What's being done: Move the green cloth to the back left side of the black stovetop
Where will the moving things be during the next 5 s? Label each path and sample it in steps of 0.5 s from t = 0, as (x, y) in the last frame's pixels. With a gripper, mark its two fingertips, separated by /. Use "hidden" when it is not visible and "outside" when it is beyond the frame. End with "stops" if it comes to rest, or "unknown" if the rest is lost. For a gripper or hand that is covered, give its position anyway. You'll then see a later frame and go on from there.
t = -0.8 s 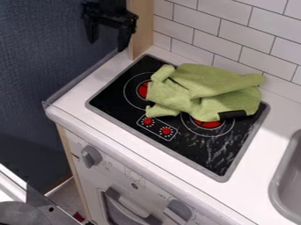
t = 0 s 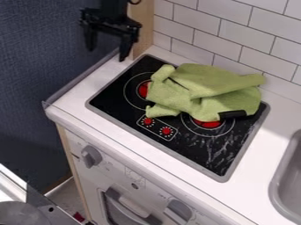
green cloth: (204, 92) (204, 92) (204, 92) (204, 92) (204, 92) (202, 89) (199, 83) (196, 77) (190, 72) (180, 70) (175, 66)
black robot gripper: (90, 50)/(121, 61) (153, 60)/(184, 74) (192, 69)/(222, 84) (196, 78)/(223, 92) (201, 86)/(224, 100) (200, 80)/(219, 92) (194, 64)/(209, 72) (189, 49)/(200, 53) (179, 41)/(188, 44) (161, 44)/(173, 46) (149, 29)/(165, 38)

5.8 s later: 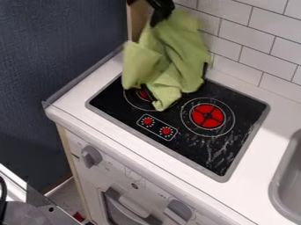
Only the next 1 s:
green cloth: (167, 59) (161, 60) (157, 61)
black robot gripper: (129, 6)/(152, 26) (110, 20)/(134, 34) (99, 28)/(123, 39)

